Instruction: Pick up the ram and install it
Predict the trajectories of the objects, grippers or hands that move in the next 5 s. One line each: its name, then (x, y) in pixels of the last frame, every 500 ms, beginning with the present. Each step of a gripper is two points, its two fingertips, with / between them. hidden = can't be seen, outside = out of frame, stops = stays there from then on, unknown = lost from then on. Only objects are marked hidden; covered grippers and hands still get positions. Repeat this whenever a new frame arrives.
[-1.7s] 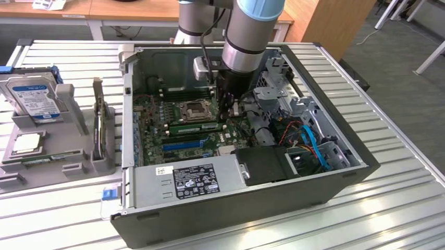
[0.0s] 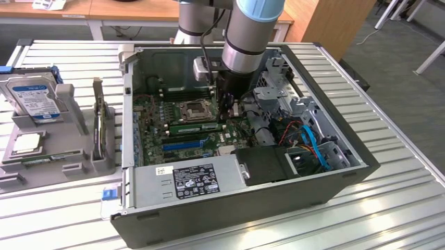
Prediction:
black robot gripper: (223, 120)/(222, 117) (223, 120)/(222, 117) (223, 120)/(222, 117) (223, 121)/(222, 117) (223, 121)/(222, 117) (224, 119)/(223, 116) (224, 117)/(223, 114) (224, 115)/(224, 112) (225, 113)/(225, 109) (226, 111)/(225, 107) (226, 109)/(226, 106)

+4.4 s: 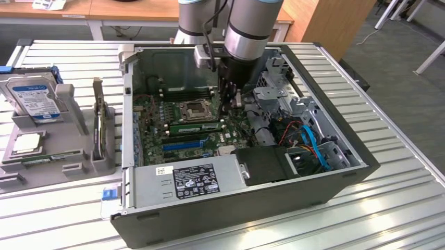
black robot gripper: (226, 111)/(225, 108) (226, 109)/(226, 106) (227, 108)/(226, 104) (227, 106)/(226, 103) (227, 105)/(227, 101) (228, 104)/(227, 100) (228, 102)/(228, 99) (227, 102)/(227, 98) (221, 104)/(220, 100) (214, 106)/(213, 102) (207, 108)/(206, 104)

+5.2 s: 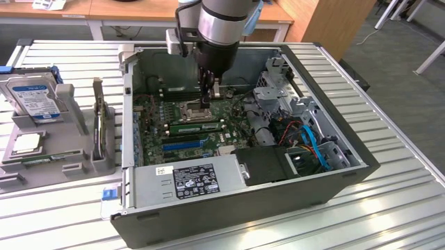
black robot gripper: (204, 108)/(204, 105) (200, 109)/(200, 105) (195, 109)/(195, 106) (192, 110)/(191, 106) (191, 110)/(191, 106) (191, 110)/(191, 107) (191, 112)/(191, 108) (191, 113)/(191, 110) (191, 115)/(191, 111) stops

